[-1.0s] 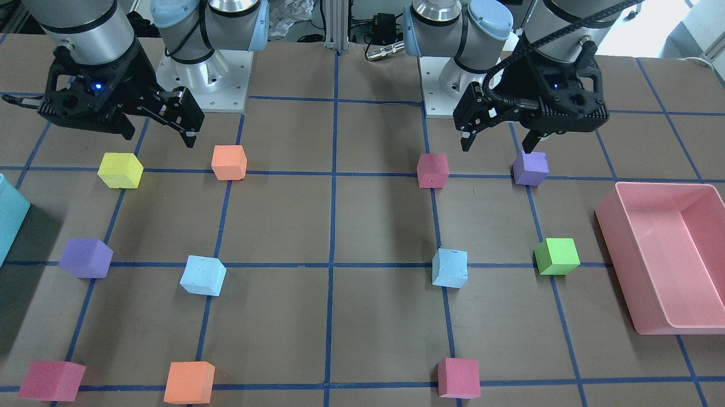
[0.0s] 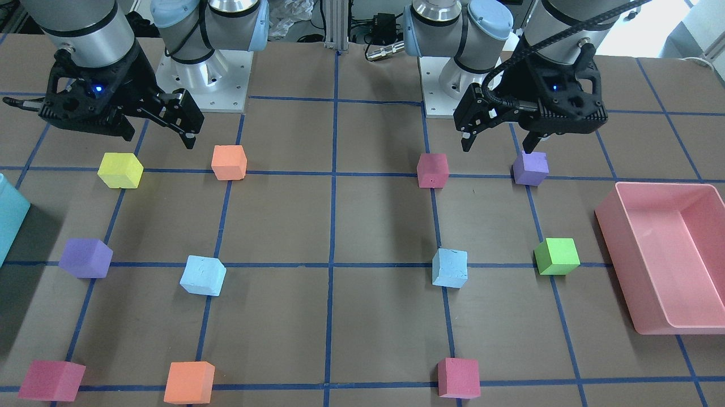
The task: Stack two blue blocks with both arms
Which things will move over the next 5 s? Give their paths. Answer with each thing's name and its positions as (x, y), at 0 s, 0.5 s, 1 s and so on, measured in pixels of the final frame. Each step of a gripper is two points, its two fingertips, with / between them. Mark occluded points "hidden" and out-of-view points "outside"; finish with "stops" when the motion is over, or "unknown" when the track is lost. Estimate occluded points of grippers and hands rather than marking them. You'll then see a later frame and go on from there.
light blue block: (203, 276) (203, 276) (203, 276) (203, 276) (203, 276) (210, 278) (223, 282) (251, 284) (287, 285) (324, 286) (326, 286)
light blue block: (450, 268) (450, 268) (450, 268) (450, 268) (450, 268) (450, 268) (450, 268) (451, 271) (453, 275) (455, 279) (456, 286)
robot's left gripper: (522, 151)/(466, 150) (510, 184)/(457, 183) (489, 251)/(442, 251) (481, 271)/(437, 269) (476, 272)/(434, 271) (470, 264)/(430, 263) (469, 268)/(429, 266) (465, 266)/(427, 264) (461, 269)/(436, 268) (467, 274)/(442, 273) (471, 281)/(444, 280)
robot's right gripper: (190, 147)/(134, 139) (197, 182)/(145, 175) (205, 252)/(157, 245) (215, 270)/(171, 263) (220, 280)/(178, 272) (216, 278)/(188, 273) (237, 280)/(211, 277) (301, 288)/(276, 286) (335, 283)/(312, 282) stops

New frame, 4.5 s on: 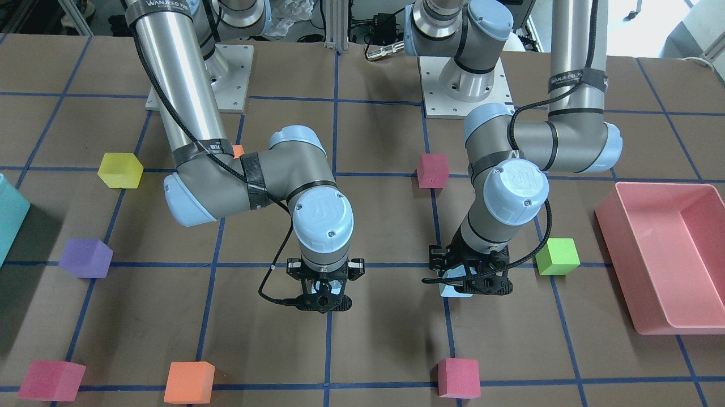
light blue block: (455, 279) (456, 286) (457, 294) (409, 287) (356, 278) (340, 278) (328, 278) hidden hidden hidden (321, 270)
robot's left gripper: (468, 275)/(442, 274) (471, 281)/(444, 281) (474, 287)/(446, 288) (429, 281)/(400, 281) (370, 272)/(342, 273) (350, 275)/(323, 276) (343, 274)/(316, 274) (337, 270)/(310, 270) (343, 272)/(305, 270) (365, 269)/(317, 267) (440, 237)/(387, 235)
robot's right gripper: (337, 280)/(314, 280) (341, 281)/(310, 278) (334, 284)/(289, 280) (260, 251)/(206, 246) (222, 206)/(165, 203) (205, 202)/(147, 198) (185, 194)/(122, 192) (188, 190)/(125, 189) (193, 173)/(131, 172) (194, 161)/(134, 158) (194, 161)/(134, 156)

